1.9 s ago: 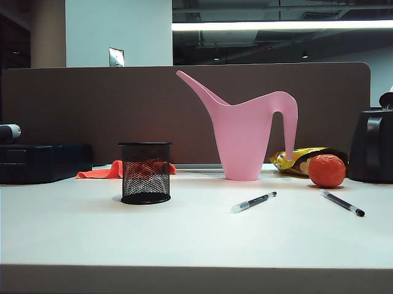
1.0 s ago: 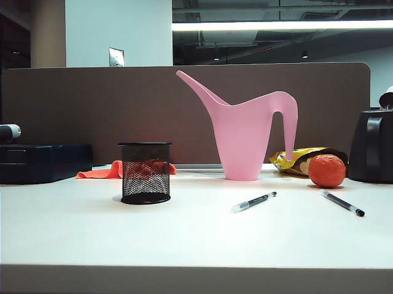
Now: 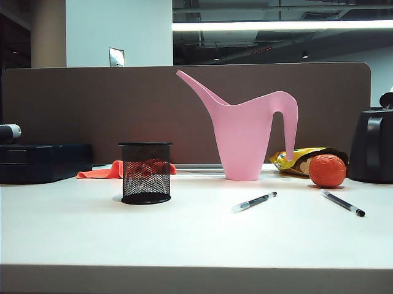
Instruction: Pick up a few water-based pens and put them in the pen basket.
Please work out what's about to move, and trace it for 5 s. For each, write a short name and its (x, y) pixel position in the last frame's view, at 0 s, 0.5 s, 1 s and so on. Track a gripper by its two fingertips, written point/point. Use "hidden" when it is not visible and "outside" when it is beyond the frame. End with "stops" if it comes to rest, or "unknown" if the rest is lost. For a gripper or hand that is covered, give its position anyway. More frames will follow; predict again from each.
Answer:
black gel pen with clear cap: (342, 203) (342, 203) (342, 203) (338, 203) (268, 131) (190, 80) (160, 92) (152, 129) (149, 163) (144, 164) (144, 164)
robot's right gripper: outside (376, 87)/outside (328, 173)/(365, 182) (332, 202)/(334, 202) (267, 128)/(268, 129) (177, 68)/(179, 69) (143, 93)/(144, 94) (145, 105)/(150, 109) (156, 90)/(156, 90) (229, 146)/(232, 147) (236, 178)/(262, 182)

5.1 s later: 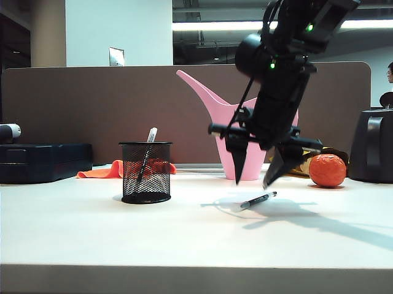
black gel pen with clear cap: (254, 202) (254, 202) (253, 202) (259, 203) (230, 161) (191, 101) (168, 107) (156, 114) (157, 122) (153, 160) (153, 160)
robot's right gripper: (238, 185)/(264, 189) (252, 193)/(279, 195) (248, 200)/(265, 202) (251, 201)/(253, 201) (223, 154)/(225, 155) (183, 74)/(185, 75) (163, 85)/(165, 86) (151, 98)/(153, 99) (151, 98)/(155, 100) (174, 76)/(175, 76) (242, 71)/(243, 72)

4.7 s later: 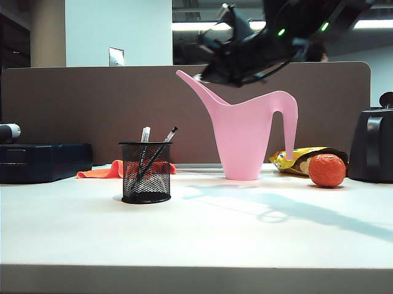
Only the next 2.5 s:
robot's right gripper: (200, 76)/(201, 77) (279, 65)/(280, 65) (386, 51)/(387, 51) outside outside outside

